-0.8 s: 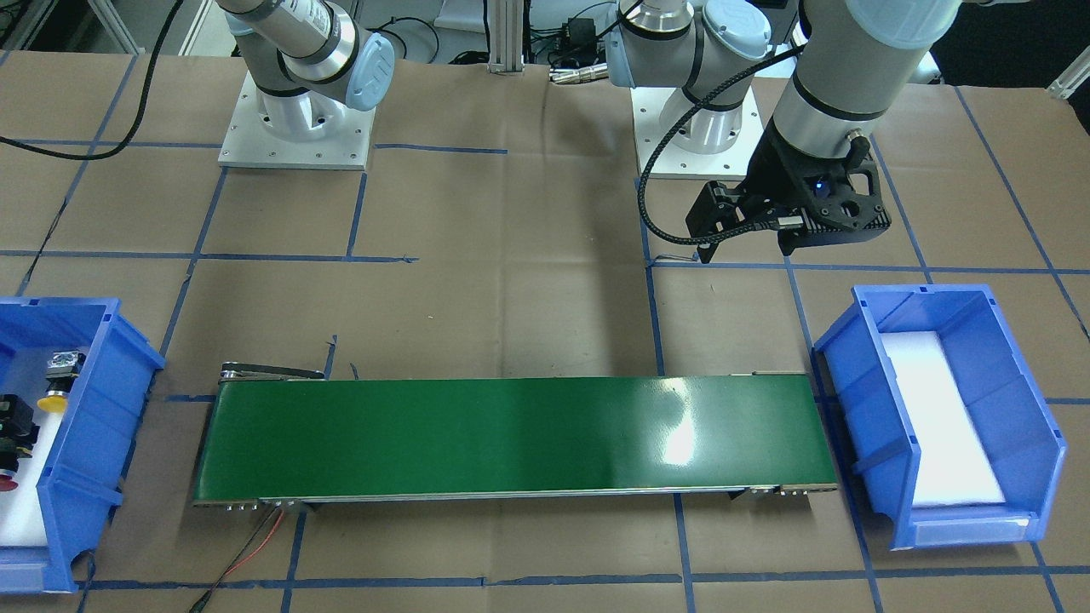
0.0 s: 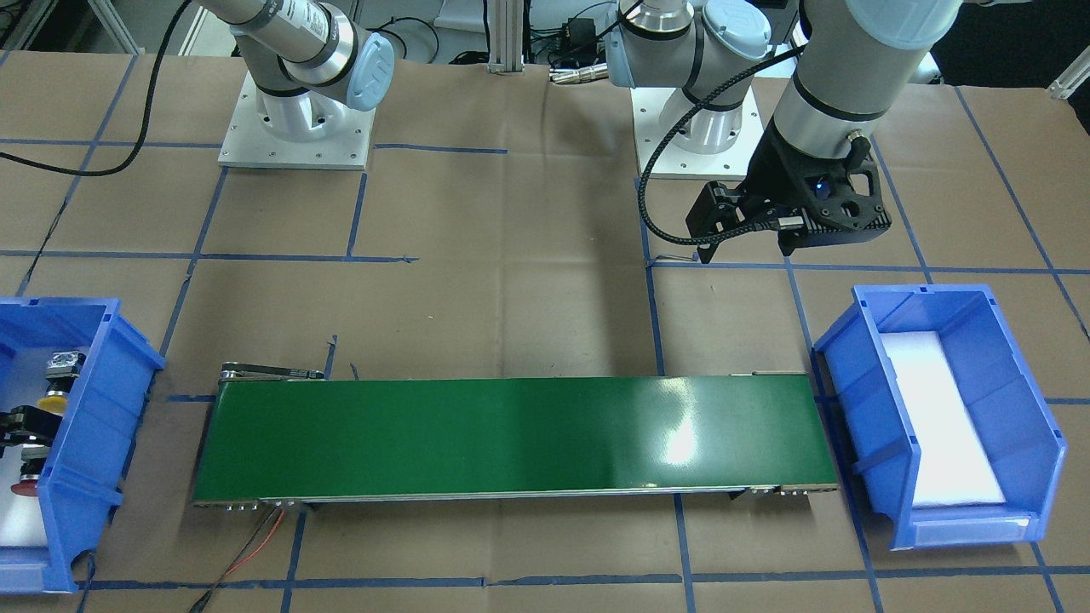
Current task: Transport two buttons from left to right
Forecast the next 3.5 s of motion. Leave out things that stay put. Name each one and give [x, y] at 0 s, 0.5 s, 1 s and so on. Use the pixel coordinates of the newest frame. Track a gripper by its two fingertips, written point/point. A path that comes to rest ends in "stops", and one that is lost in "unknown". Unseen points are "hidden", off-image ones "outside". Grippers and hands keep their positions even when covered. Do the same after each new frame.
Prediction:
robot's right gripper: [64, 441]/[10, 447] [42, 433]/outside [19, 387]/outside [171, 278]/[82, 265] [278, 235]/[192, 220] [293, 229]/[209, 216] stops

